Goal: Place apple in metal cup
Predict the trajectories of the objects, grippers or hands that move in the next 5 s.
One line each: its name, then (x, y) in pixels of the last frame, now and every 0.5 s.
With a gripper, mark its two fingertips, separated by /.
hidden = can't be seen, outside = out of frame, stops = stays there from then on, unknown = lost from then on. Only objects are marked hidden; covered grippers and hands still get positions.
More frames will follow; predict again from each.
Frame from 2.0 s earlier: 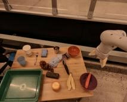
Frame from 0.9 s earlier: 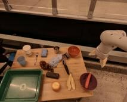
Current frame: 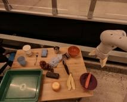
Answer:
yellow-orange apple: (56, 86) (56, 86) (56, 86) (56, 86) (56, 86) (56, 86) (56, 86) (56, 86) (56, 86) (56, 86) (56, 82)
robot's right gripper: (92, 55)/(104, 66) (83, 54)/(96, 64) (70, 56)/(84, 64) (69, 57)/(82, 65) (63, 61)/(77, 69) (56, 71)/(70, 77) (55, 73)/(69, 79) (53, 76)/(67, 82) (50, 79)/(64, 84) (49, 85)/(61, 89) (54, 84)/(58, 86)

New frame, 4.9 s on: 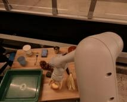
yellow-orange apple: (55, 85) (59, 73) (60, 66) (60, 62) (55, 55) (46, 46) (44, 44) (48, 44) (52, 45) (57, 45) (55, 44)
robot's right gripper: (53, 85)/(58, 87) (59, 74)/(60, 74) (61, 64)/(62, 65) (61, 64)/(62, 65) (57, 57)/(58, 58) (48, 48)/(49, 48) (46, 45)/(47, 46) (50, 46)/(51, 46) (54, 48)/(54, 48) (56, 46)/(56, 47) (55, 45)/(55, 45)

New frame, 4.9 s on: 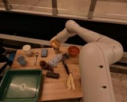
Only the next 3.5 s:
yellow-orange apple: (55, 43) (56, 44) (58, 42) (58, 43) (57, 43) (56, 44) stops
robot's right gripper: (55, 45)/(55, 45) (56, 45)/(56, 45) (58, 43)/(59, 44) (57, 43)/(58, 44) (57, 43)/(58, 44) (56, 45)/(57, 45) (54, 44)/(59, 46) (53, 42)/(62, 47)

